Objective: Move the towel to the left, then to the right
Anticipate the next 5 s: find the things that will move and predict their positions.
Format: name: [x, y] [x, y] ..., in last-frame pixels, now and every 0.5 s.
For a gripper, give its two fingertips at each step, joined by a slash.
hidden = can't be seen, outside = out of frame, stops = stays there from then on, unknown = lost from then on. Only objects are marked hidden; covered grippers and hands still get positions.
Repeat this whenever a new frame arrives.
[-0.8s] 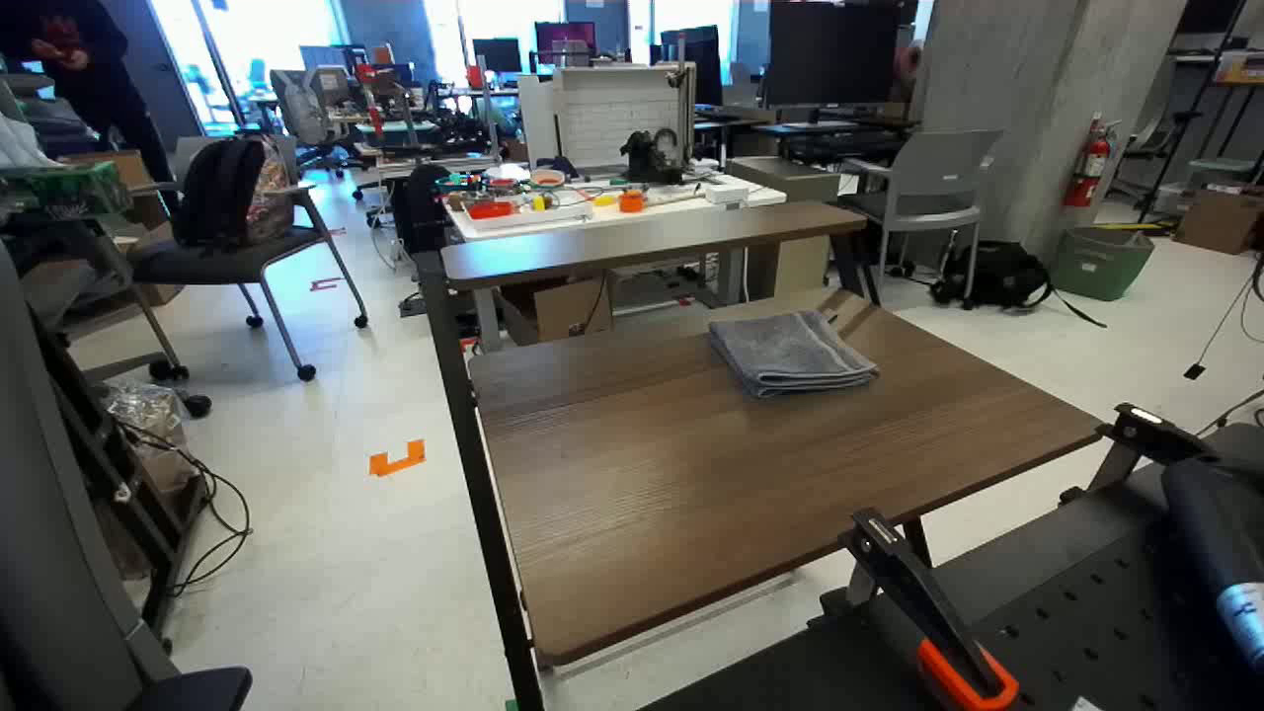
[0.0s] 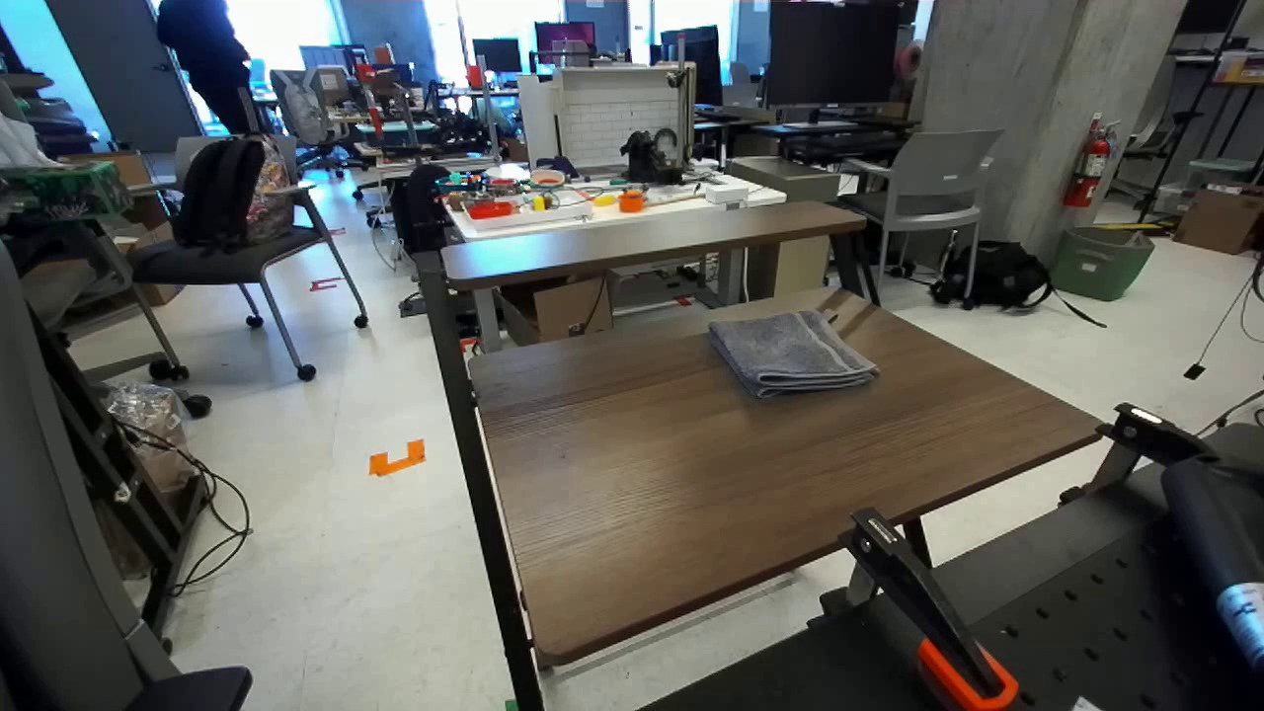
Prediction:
folded gray towel: [792, 352] [792, 352] [792, 352] [792, 352] [792, 352] [792, 352] [783, 356] [750, 371] [708, 391] [680, 403] [671, 407]
gripper: outside outside [941, 137]/[843, 135] [904, 228]/[825, 229] [862, 302]/[791, 301] [844, 338]/[779, 337] [831, 349]/[768, 354] [797, 360]/[736, 375] [753, 385]/[693, 409] [730, 386]/[668, 412] [720, 351]/[649, 379]

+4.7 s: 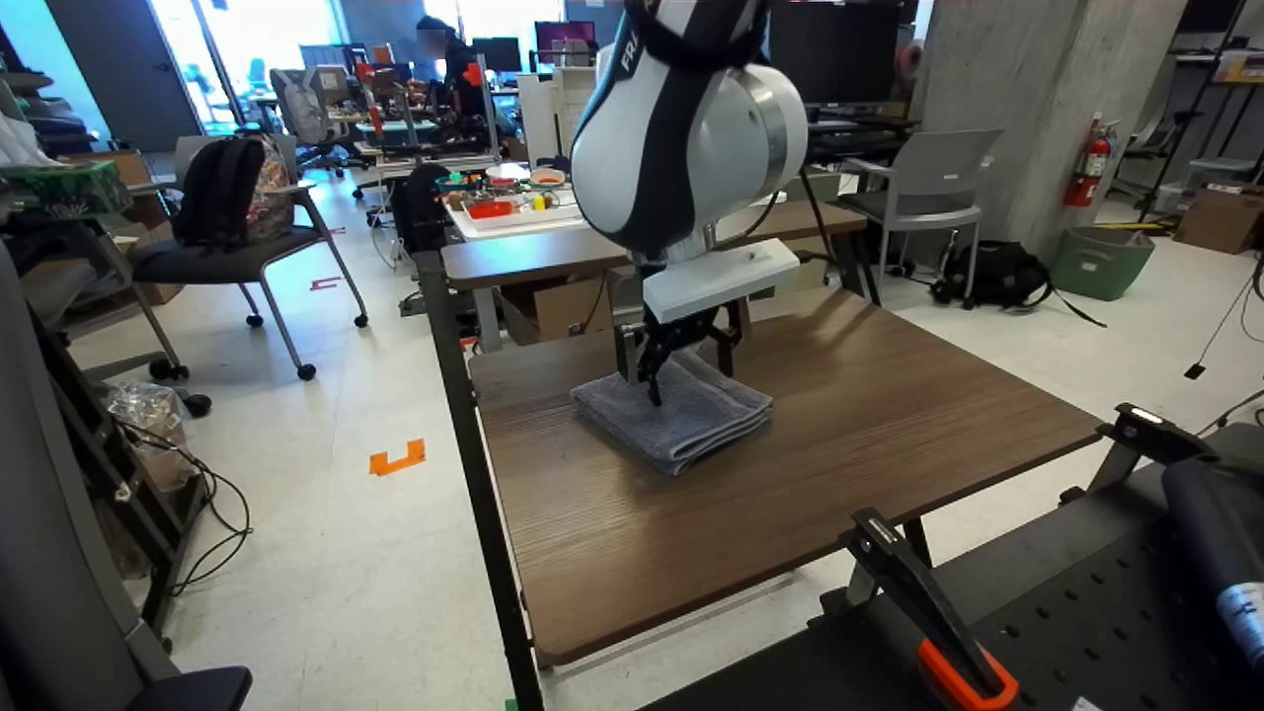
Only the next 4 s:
folded gray towel: [671, 407] [671, 407] [672, 407] [672, 405] [673, 403] [700, 390] [741, 372] [786, 359] [810, 354]
gripper: [724, 373]/[659, 401] [718, 333]/[643, 360] [719, 338]/[641, 351] [737, 374]/[665, 388] [742, 396]/[676, 411] [758, 379]/[695, 394] [803, 361]/[743, 378] [847, 350]/[787, 366] [868, 342]/[807, 357]

